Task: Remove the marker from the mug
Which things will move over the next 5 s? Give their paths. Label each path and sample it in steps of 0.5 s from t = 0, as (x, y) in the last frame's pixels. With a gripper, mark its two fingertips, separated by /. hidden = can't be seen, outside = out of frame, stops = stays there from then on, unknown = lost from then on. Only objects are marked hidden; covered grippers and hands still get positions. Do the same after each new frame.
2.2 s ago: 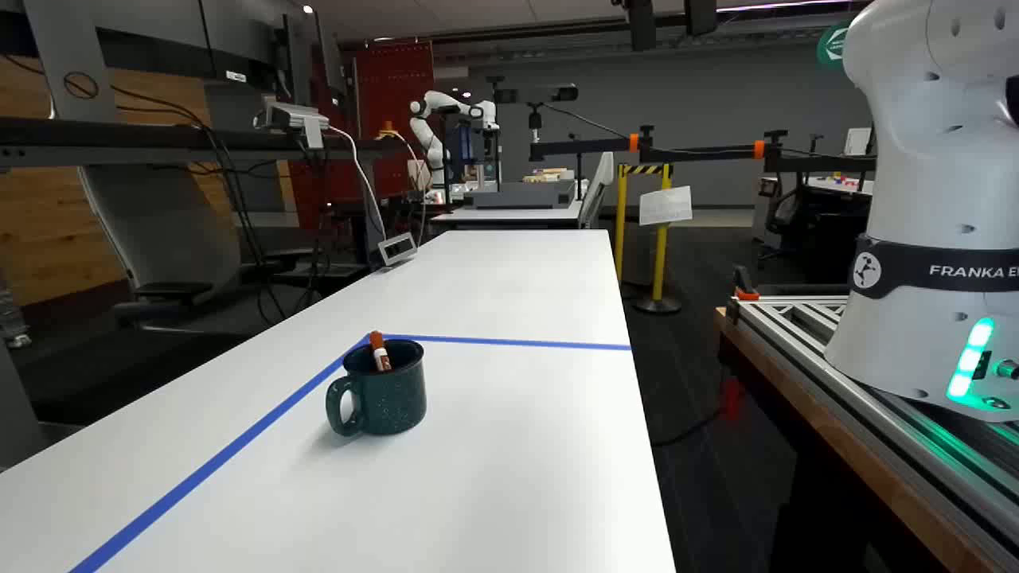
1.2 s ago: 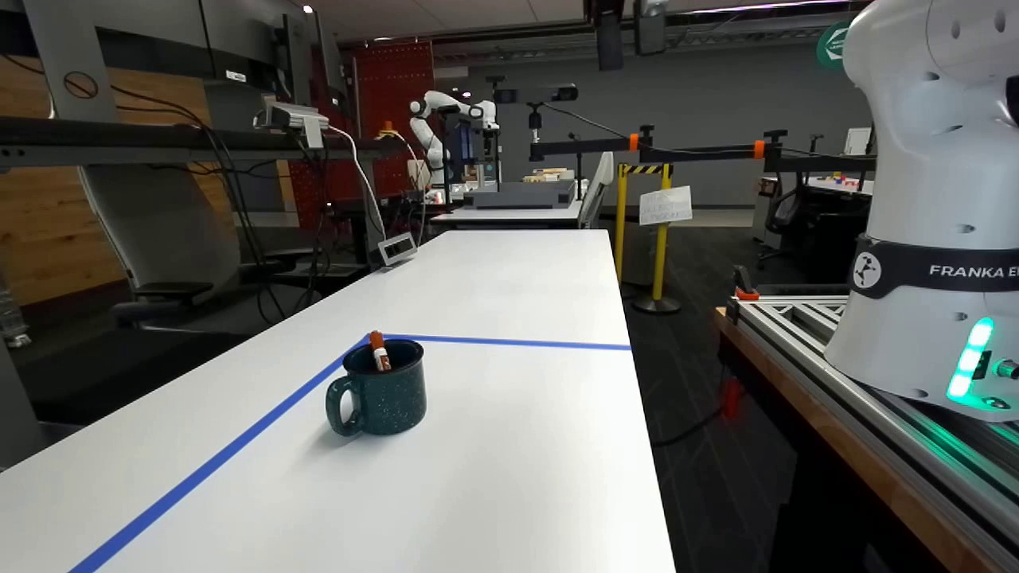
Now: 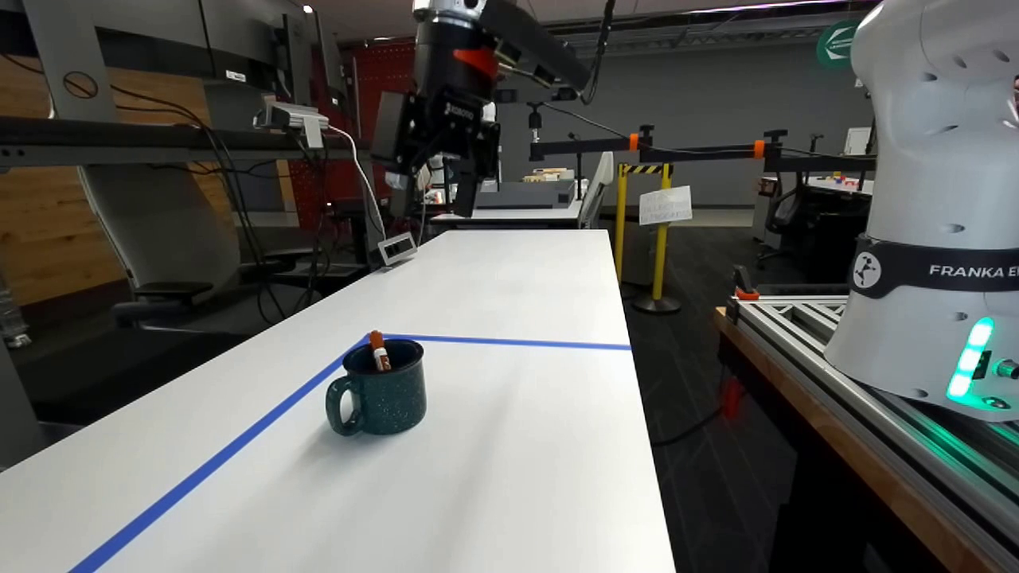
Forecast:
red-capped marker: (384, 371) (384, 371) (384, 371) (384, 371) (384, 371) (384, 371) (384, 371) (384, 371) (384, 371) (377, 372) (384, 350)
gripper: (460, 217)/(405, 219) (453, 258)/(389, 264) (427, 269)/(359, 272) (399, 292)/(339, 296) (386, 315)/(336, 319) (392, 329)/(346, 334) (400, 338)/(357, 345) (399, 346)/(366, 352) (391, 349)/(358, 354) (383, 352)/(360, 355) (372, 353)/(358, 356)

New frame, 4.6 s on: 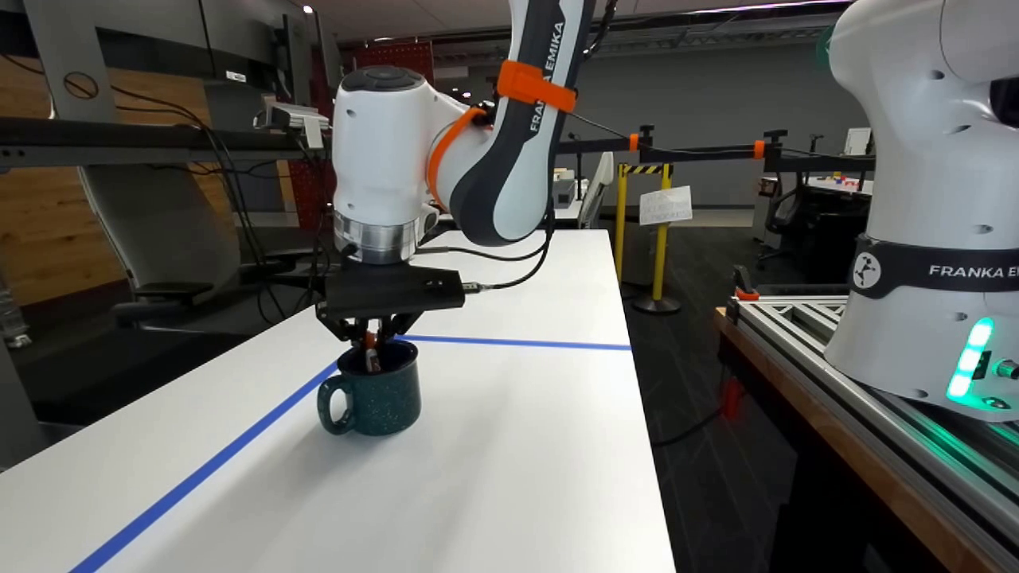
red-capped marker: (376, 372) (386, 344) (397, 315) (426, 315) (466, 334) (473, 356) (478, 376) (468, 386) (490, 375) (514, 363) (535, 351)
gripper: (378, 354)/(363, 356) (372, 350)/(357, 352) (386, 299)/(372, 300) (431, 273)/(418, 276) (461, 308)/(450, 311) (474, 328)/(464, 331) (474, 353)/(464, 356) (459, 370)/(450, 374) (452, 360)/(428, 375) (455, 329)/(415, 353) (457, 291)/(419, 313)

